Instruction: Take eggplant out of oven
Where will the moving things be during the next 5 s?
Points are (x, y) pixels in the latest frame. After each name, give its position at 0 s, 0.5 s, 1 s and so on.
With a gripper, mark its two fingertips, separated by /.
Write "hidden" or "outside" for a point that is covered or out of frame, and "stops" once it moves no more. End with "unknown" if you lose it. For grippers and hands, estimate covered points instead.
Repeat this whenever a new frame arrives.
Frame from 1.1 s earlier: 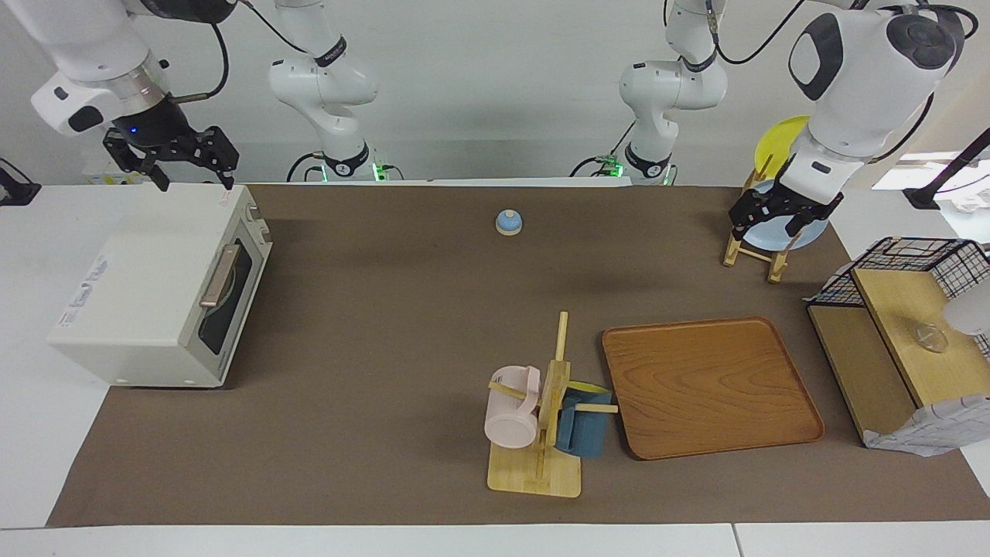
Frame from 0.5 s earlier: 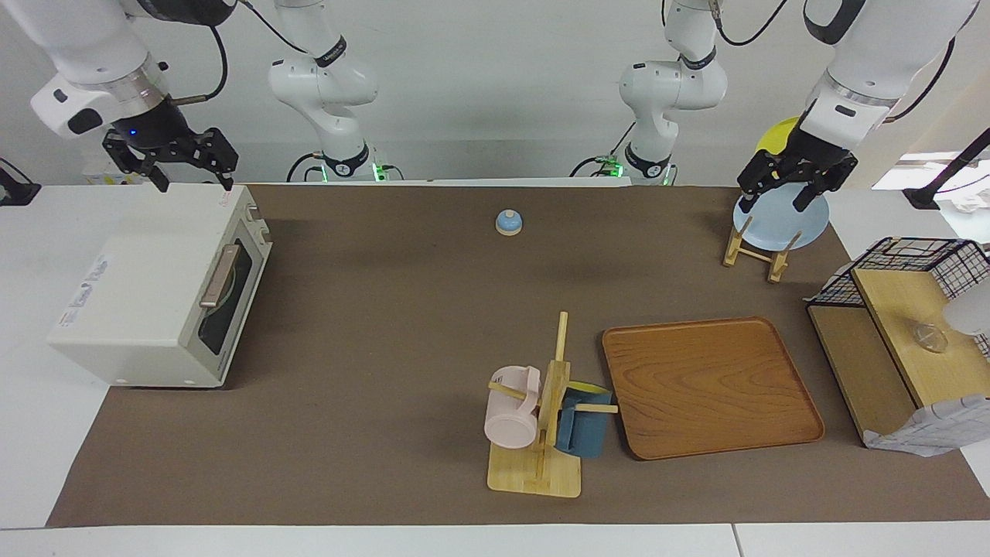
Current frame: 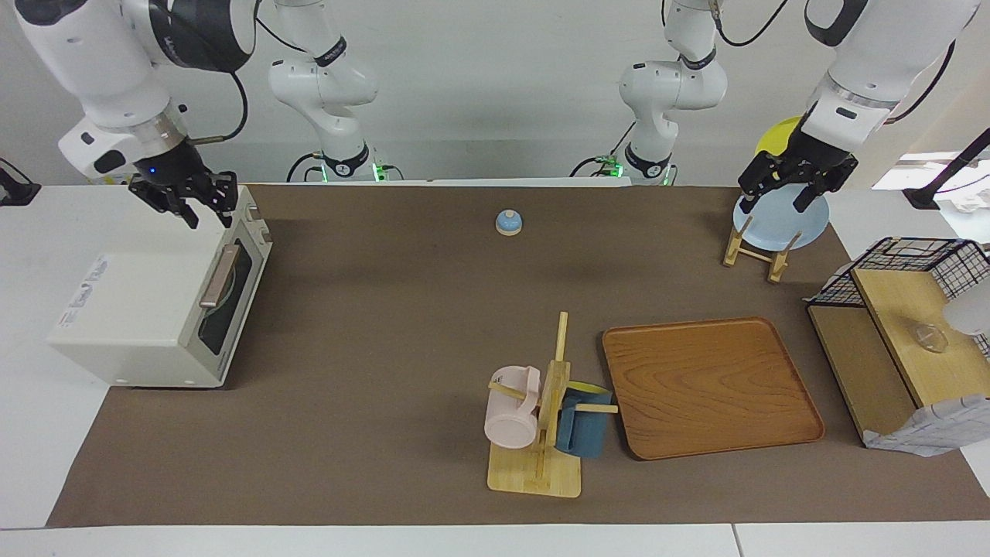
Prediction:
toaster oven door: (229, 292) (229, 292) (238, 293) (259, 305) (274, 316) stops
pale green plate: hidden hidden (209, 286) (217, 287) (226, 289) (229, 291) (234, 292) (234, 293) (247, 299) (370, 287) (499, 302)
dark eggplant: hidden hidden hidden (217, 291) (221, 290) (229, 288) (230, 292) (231, 293) (244, 298) (363, 292) (495, 302)
robot's left gripper: (747, 210)/(797, 208) (747, 210)/(797, 208) (747, 210)/(797, 208) (747, 210)/(797, 208) (747, 210)/(797, 208) (747, 210)/(797, 208) (747, 210)/(797, 208) (747, 210)/(797, 208) (752, 199)/(800, 196) (766, 201)/(813, 194) (749, 251)/(790, 241)
robot's right gripper: (193, 223)/(227, 223) (216, 266)/(217, 266) (227, 273)/(227, 273) (300, 308)/(301, 308) (323, 335)/(324, 335) (315, 305)/(340, 306) (276, 290)/(303, 293) (274, 291)/(297, 292) (288, 290)/(289, 290) (420, 284)/(421, 284) (539, 306)/(540, 306)

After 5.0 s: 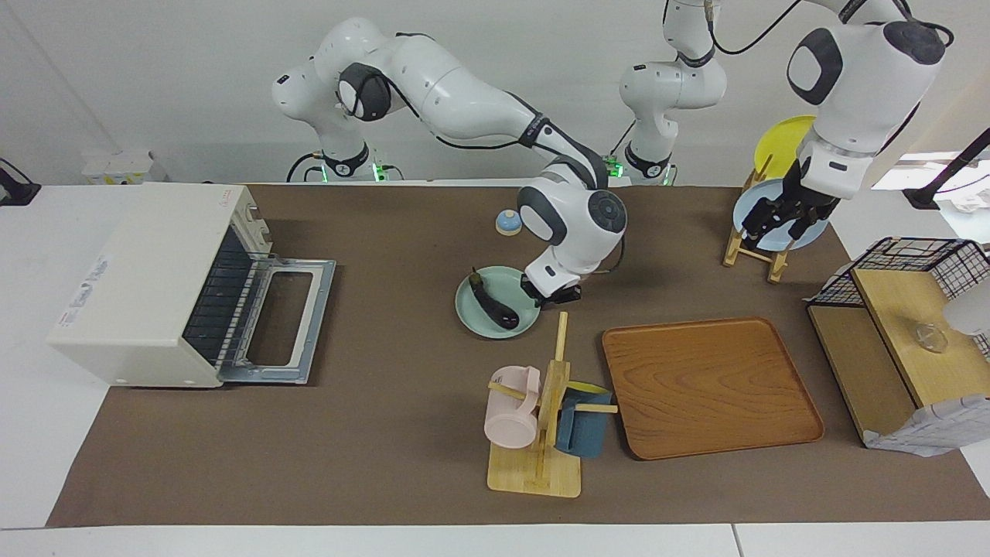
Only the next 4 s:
toaster oven door: (278, 319) (278, 319) (278, 319) (278, 319) (278, 319) (274, 316) (254, 305) (229, 292) (229, 292)
dark eggplant: (493, 303) (515, 283) (515, 282) (523, 288) (523, 288) (618, 320) (714, 368) (709, 386) (719, 388)
robot's left gripper: (752, 247)/(793, 237) (701, 296)/(742, 287) (586, 304)/(627, 297) (498, 298)/(538, 297) (508, 304)/(527, 303) (612, 345)/(632, 340) (718, 409)/(746, 403) (754, 340)/(798, 327) unknown
robot's right gripper: (537, 306)/(539, 306) (524, 293)/(551, 299) (351, 284)/(369, 285) (336, 303)/(338, 303) (334, 315)/(335, 315) (324, 320)/(326, 320) (271, 290)/(273, 290) (192, 224)/(227, 225) unknown

